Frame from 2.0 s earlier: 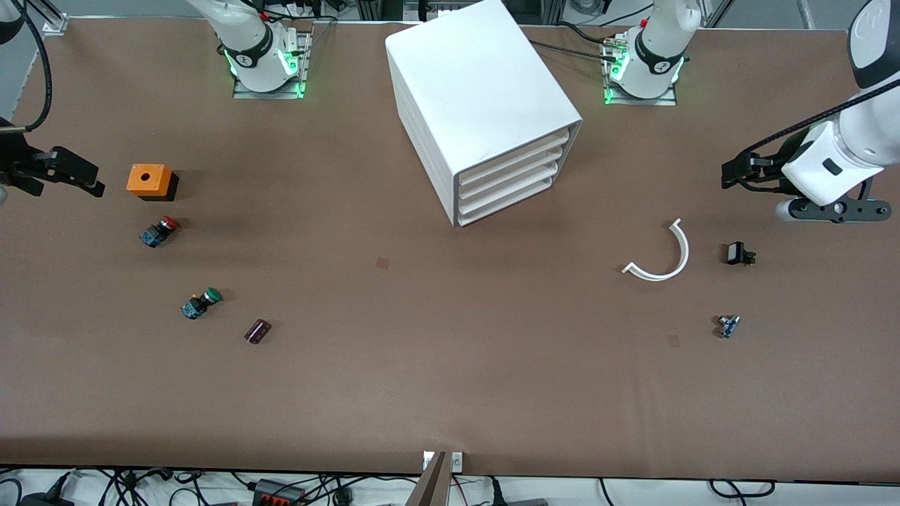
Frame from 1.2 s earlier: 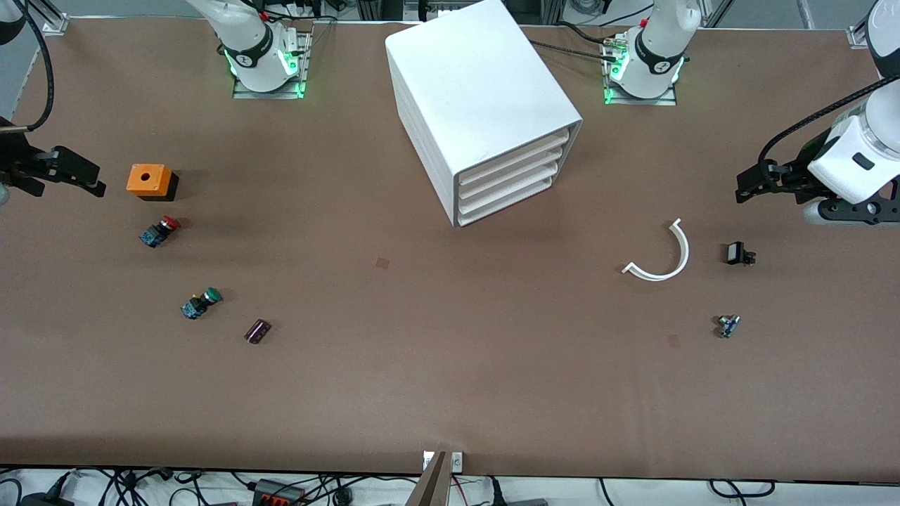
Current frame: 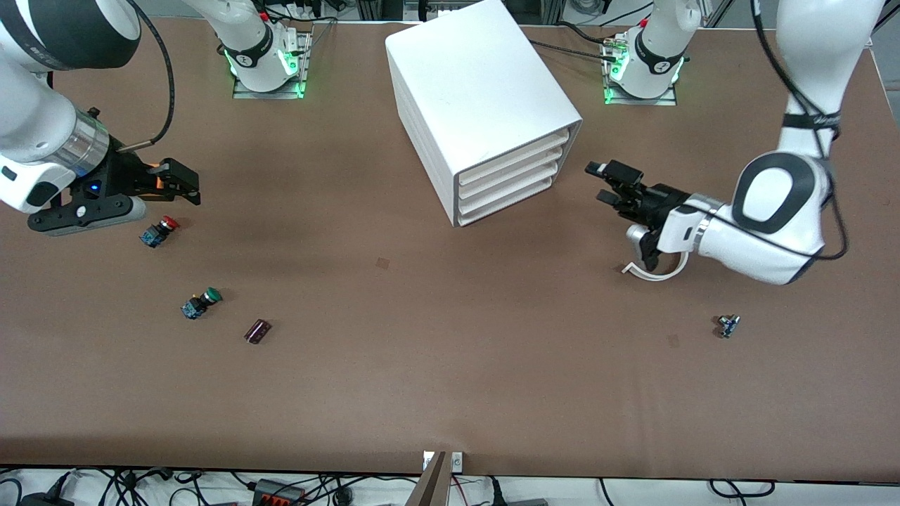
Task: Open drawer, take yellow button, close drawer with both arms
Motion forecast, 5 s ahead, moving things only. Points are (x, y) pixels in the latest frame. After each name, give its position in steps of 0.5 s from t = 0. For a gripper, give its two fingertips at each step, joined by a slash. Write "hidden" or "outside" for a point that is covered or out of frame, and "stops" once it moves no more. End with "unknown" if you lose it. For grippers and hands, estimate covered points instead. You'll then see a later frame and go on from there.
yellow push button: hidden hidden hidden hidden hidden (507, 162) (519, 183) stops
white cabinet drawer: (487, 98) (487, 98) (487, 98) (487, 98) (489, 104) (501, 128) (512, 151) stops
robot's left gripper: (587, 167)/(597, 193) (557, 164)/(555, 183) (541, 145)/(537, 162) (533, 140)/(530, 151) (531, 145)/(530, 148) (542, 175)/(541, 178) (556, 199)/(556, 201) (561, 208)/(561, 215) (584, 214)/(590, 225) (626, 230)/(655, 234) (665, 251)/(705, 247)
robot's right gripper: (142, 211)/(195, 201) (181, 222)/(233, 207) (197, 229)/(249, 213) (201, 230)/(254, 212) (217, 236)/(270, 217) (238, 236)/(289, 214) (290, 231)/(339, 206) (346, 218)/(394, 191) (416, 198)/(465, 178) (465, 190)/(512, 174) (490, 186)/(535, 172)

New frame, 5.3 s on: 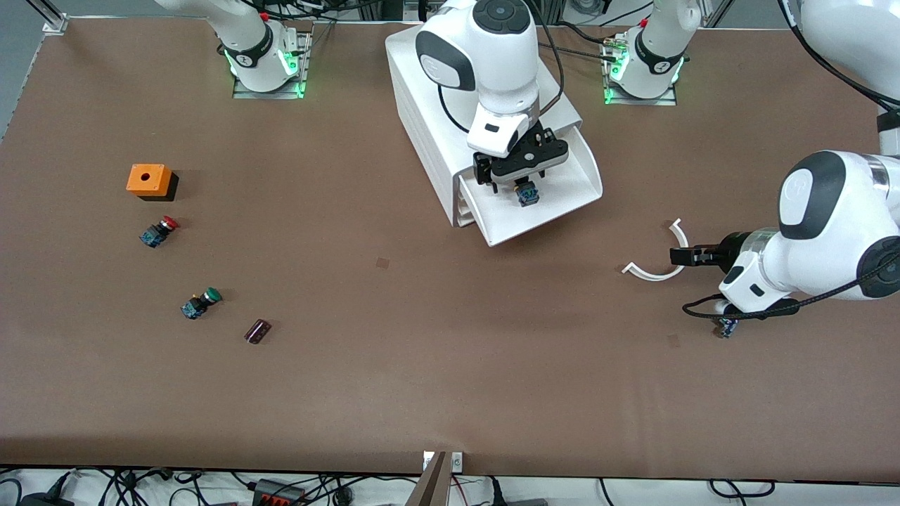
yellow push button: (523, 186) (524, 186) (525, 187) (526, 187) (509, 188) (391, 228) (295, 258) (285, 260) (295, 266) (299, 274) (304, 279)
white cabinet drawer: (515, 156) (515, 156) (515, 156) (515, 156) (515, 156) (515, 156) (515, 156) (515, 156) (512, 151) (504, 136) (496, 120)
robot's left gripper: (672, 253)/(715, 250) (680, 258)/(724, 253) (679, 259)/(722, 253) (679, 259)/(722, 253) (679, 262)/(722, 253) (662, 285)/(703, 272) (589, 278)/(628, 262) (561, 252)/(598, 238) (534, 234)/(572, 220) (521, 216)/(560, 205) (513, 205)/(552, 195)
robot's right gripper: (496, 190)/(539, 175) (504, 197)/(546, 184) (509, 201)/(543, 191) (518, 199)/(537, 194) (509, 195)/(529, 190) (354, 248)/(377, 246) (278, 267)/(299, 263) (278, 270)/(296, 265) (289, 278)/(306, 272) (289, 284)/(305, 279) (296, 292)/(311, 287)

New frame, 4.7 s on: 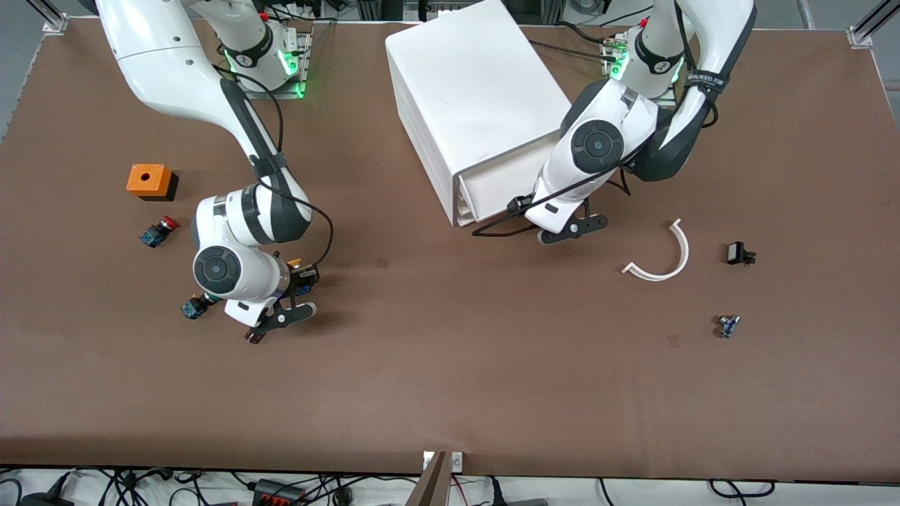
white cabinet drawer: (501, 129) (494, 115) (488, 103) stops
robot's left gripper: (519, 212)/(557, 201) (511, 199)/(550, 189) (505, 188)/(544, 179) (500, 180)/(540, 171) (499, 178)/(538, 170) (537, 209)/(580, 205) (628, 255)/(676, 257) (680, 237)/(731, 243) (725, 194)/(785, 204) (750, 176)/(812, 187) (754, 185)/(816, 193)
robot's right gripper: (292, 288)/(308, 283) (297, 293)/(313, 287) (284, 297)/(318, 287) (230, 288)/(275, 278) (160, 263)/(213, 255) (106, 262)/(164, 258) (38, 248)/(99, 249) outside/(57, 224) (13, 208)/(74, 211) (29, 190)/(86, 193) (31, 190)/(89, 192)

